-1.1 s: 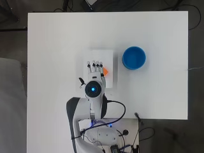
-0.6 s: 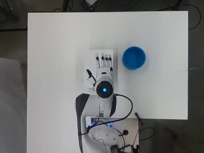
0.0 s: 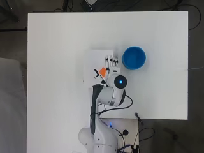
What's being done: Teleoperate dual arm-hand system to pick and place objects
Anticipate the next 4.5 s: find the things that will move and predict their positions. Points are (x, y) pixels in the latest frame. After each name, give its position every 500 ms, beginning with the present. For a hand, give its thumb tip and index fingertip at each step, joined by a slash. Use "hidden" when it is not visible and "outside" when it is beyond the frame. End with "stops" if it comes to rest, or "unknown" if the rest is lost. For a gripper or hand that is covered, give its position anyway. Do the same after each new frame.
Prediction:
orange cube: (104, 72) (104, 72) (102, 75) (104, 76) (105, 76) (104, 63) (123, 54) (127, 53) (128, 54) (131, 55)
white robot hand: (94, 69)/(107, 55) (92, 70)/(103, 59) (94, 74)/(102, 62) (94, 75)/(104, 64) (99, 77)/(104, 69) (98, 65)/(103, 57) (117, 55)/(123, 47) (122, 54)/(128, 47) (121, 54)/(129, 47) (118, 53)/(130, 43)

